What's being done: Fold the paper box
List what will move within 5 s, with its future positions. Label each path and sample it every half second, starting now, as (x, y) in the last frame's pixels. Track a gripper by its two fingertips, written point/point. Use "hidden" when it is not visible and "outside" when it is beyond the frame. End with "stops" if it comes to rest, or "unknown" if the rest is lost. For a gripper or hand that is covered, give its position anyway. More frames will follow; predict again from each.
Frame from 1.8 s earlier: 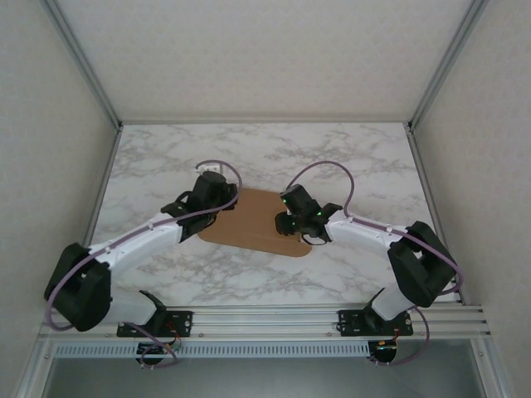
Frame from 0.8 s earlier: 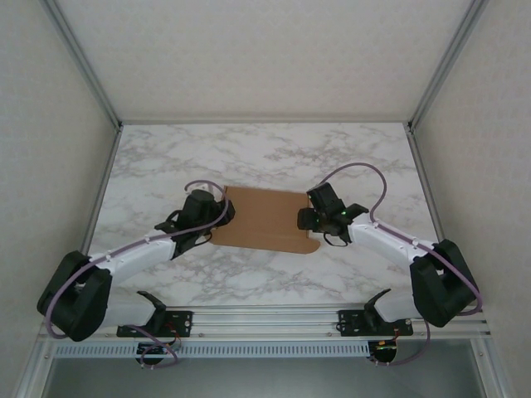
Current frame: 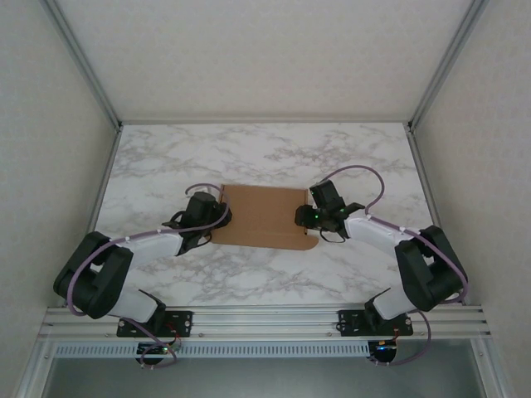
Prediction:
brown cardboard box: (263, 217) (261, 215) (261, 215) (258, 217) (256, 219) (256, 219) (256, 219) (256, 219) (256, 219) (256, 219) (251, 215)
robot's left gripper: (213, 214)/(225, 209) (214, 215)/(223, 211) (214, 215)/(222, 212) (213, 216)/(221, 212) (204, 214)/(216, 207) (197, 211)/(207, 205) (200, 209)/(209, 203) (236, 182)/(244, 181) (250, 175)/(258, 175) (251, 182)/(258, 183) (255, 180)/(260, 180)
robot's right gripper: (300, 218)/(311, 220) (300, 213)/(306, 214) (300, 213)/(305, 214) (300, 216)/(307, 217) (303, 216)/(314, 217) (295, 206)/(309, 210) (302, 207)/(315, 212) (293, 223)/(297, 222) (268, 236)/(274, 219) (260, 238)/(259, 220) (255, 233)/(253, 219)

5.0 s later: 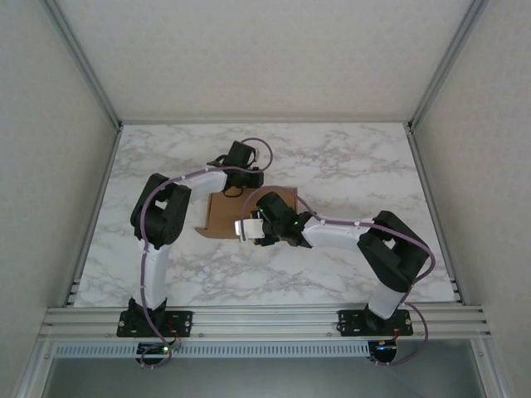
brown cardboard box: (251, 215) (251, 214) (251, 214) (251, 214) (251, 213) (251, 212) (250, 211) (248, 208) (246, 206) (244, 205) (247, 203)
robot's left gripper: (255, 179)/(261, 180) (254, 177)/(263, 177) (222, 166)/(236, 163) (196, 198)/(210, 193) (205, 202)/(212, 199) (206, 200)/(211, 198) (204, 200)/(208, 198) (203, 198)/(207, 196) (201, 196)/(204, 195) (200, 196)/(202, 194) (187, 205)/(198, 198)
robot's right gripper: (254, 233)/(253, 219) (254, 232)/(254, 217) (273, 198)/(283, 187) (293, 189)/(308, 189) (292, 196)/(307, 201) (290, 197)/(303, 204) (291, 195)/(302, 204) (281, 198)/(291, 206) (282, 198)/(292, 206) (274, 203)/(282, 211) (277, 203)/(283, 210)

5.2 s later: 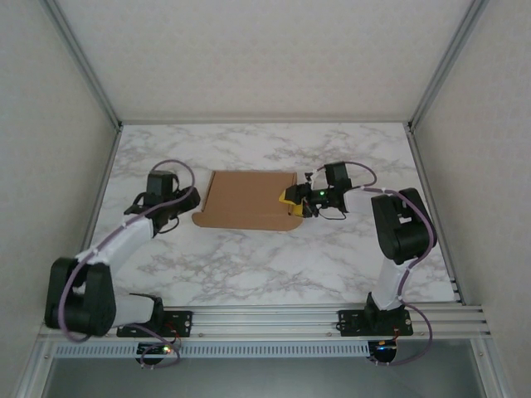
brown cardboard box: (251, 201) (251, 201) (252, 200) (252, 197) (251, 197) (247, 193) (245, 191) (245, 190) (246, 185) (256, 197) (260, 215)
robot's left gripper: (181, 200)/(194, 195) (216, 208)/(231, 222) (227, 204)/(237, 220) (232, 201)/(242, 218) (240, 200)/(248, 218) (239, 191)/(250, 208) (240, 190)/(246, 202) (238, 192)/(242, 203) (242, 183)/(245, 196) (249, 190)/(251, 208) (257, 211)/(257, 227)
robot's right gripper: (281, 200)/(287, 208) (282, 201)/(288, 209) (280, 202)/(286, 210) (279, 201)/(284, 210) (279, 201)/(285, 211) (278, 198)/(282, 208) (278, 198)/(282, 208) (278, 198)/(285, 214) (306, 191)/(321, 208) (326, 166)/(343, 179) (272, 189)/(277, 192)

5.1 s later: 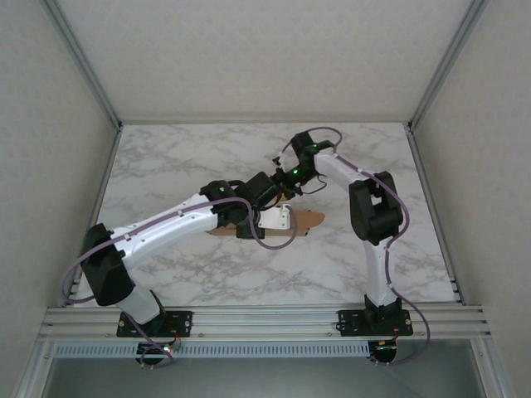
robot's left gripper: (259, 214)/(259, 230) (266, 216)/(266, 237) (267, 205)/(269, 237) (266, 198)/(269, 230) (267, 183)/(273, 217) (238, 132)/(273, 149) (240, 152)/(257, 150) (237, 169)/(252, 165) (238, 195)/(250, 191) stops
robot's right gripper: (265, 196)/(270, 199) (261, 204)/(266, 206) (260, 206)/(269, 209) (259, 202)/(269, 206) (260, 201)/(270, 205) (286, 167)/(292, 168) (294, 190)/(294, 190) (291, 208)/(291, 208) (293, 207)/(293, 207) (298, 198)/(311, 197) (315, 214)/(330, 216)

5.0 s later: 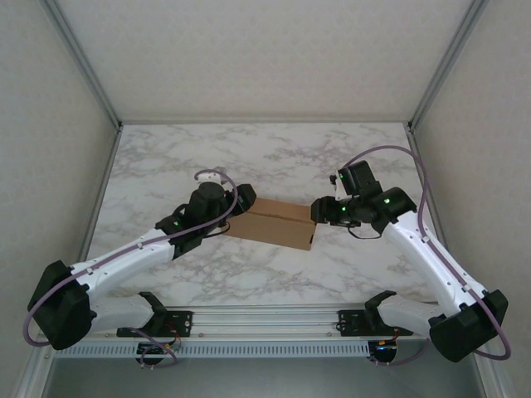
robot's left gripper: (238, 194)/(251, 188) (221, 175)/(246, 168) (221, 157)/(243, 152) (240, 192)/(258, 189) (238, 196)/(256, 191) (238, 195)/(256, 190) (236, 194)/(254, 189) (236, 194)/(254, 189) (238, 194)/(256, 189) (238, 194)/(257, 189) (200, 179)/(220, 168)
robot's right gripper: (315, 214)/(330, 216) (318, 216)/(334, 215) (322, 206)/(333, 203) (309, 193)/(312, 192) (310, 204)/(324, 207) (304, 208)/(317, 214) (301, 207)/(308, 211) (303, 206)/(315, 210) (283, 199)/(286, 200) (277, 207)/(279, 208) (277, 208)/(279, 208)

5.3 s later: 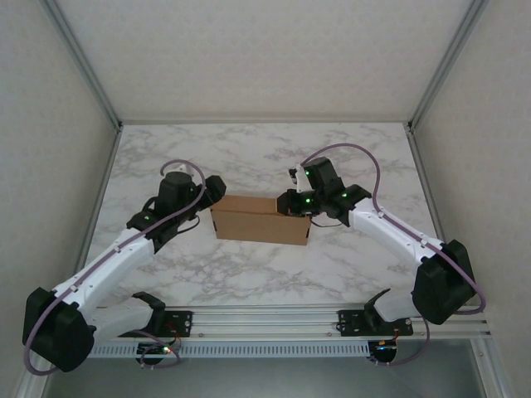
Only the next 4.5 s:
robot's left gripper: (200, 193)/(219, 182) (210, 203)/(225, 191) (205, 200)/(221, 187) (201, 192)/(218, 182) (211, 198)/(225, 187) (208, 199)/(222, 187) (188, 177)/(210, 171) (192, 176)/(216, 176) stops
robot's right gripper: (277, 208)/(278, 208) (276, 208)/(278, 208) (276, 208)/(277, 208) (276, 208)/(277, 208) (275, 208)/(277, 208) (274, 208)/(278, 208) (289, 201)/(300, 198) (313, 207)/(326, 190) (326, 208)/(333, 199) (326, 207)/(326, 206)

